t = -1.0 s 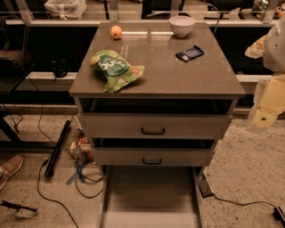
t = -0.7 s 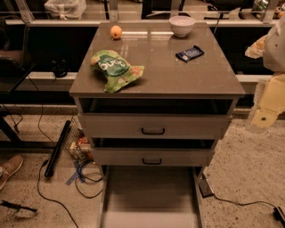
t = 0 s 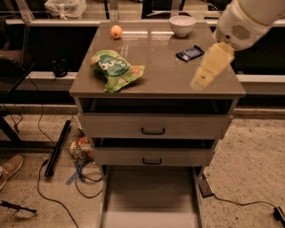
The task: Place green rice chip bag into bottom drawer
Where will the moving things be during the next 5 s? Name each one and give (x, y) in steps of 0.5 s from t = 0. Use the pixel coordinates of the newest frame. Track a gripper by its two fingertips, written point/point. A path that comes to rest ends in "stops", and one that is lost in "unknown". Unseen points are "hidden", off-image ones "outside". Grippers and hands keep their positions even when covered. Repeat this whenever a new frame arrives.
green rice chip bag: (116, 70) (116, 70) (116, 70) (116, 70) (116, 70) (116, 70) (116, 70) (116, 70) (116, 67) (128, 71) (148, 90)
robot gripper with yellow fingers: (195, 88)/(215, 37) (165, 71)/(199, 30) (164, 69)/(198, 30) (136, 72)/(169, 34) (110, 71)/(143, 37) (95, 73)/(129, 41) (92, 77)/(126, 51) (96, 79)/(125, 60) (108, 75)/(118, 65) (119, 78)/(128, 70) (138, 97)/(147, 87)

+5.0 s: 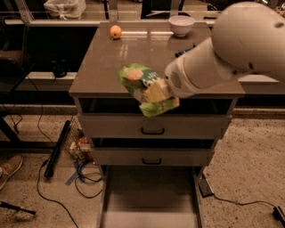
green rice chip bag: (148, 90) (152, 95) (155, 124) (159, 161) (158, 175) (155, 182) (149, 191) (146, 196) (143, 200) (144, 206) (146, 212)
robot gripper with yellow fingers: (138, 97)/(147, 87) (141, 102)/(150, 92) (146, 131)/(154, 122) (151, 167)/(158, 159) (151, 181)/(158, 173) (148, 187)/(154, 179) (142, 195)/(148, 188) (140, 199)/(146, 193) (136, 201)/(142, 193) (142, 199)/(147, 194) (149, 198)/(151, 195)

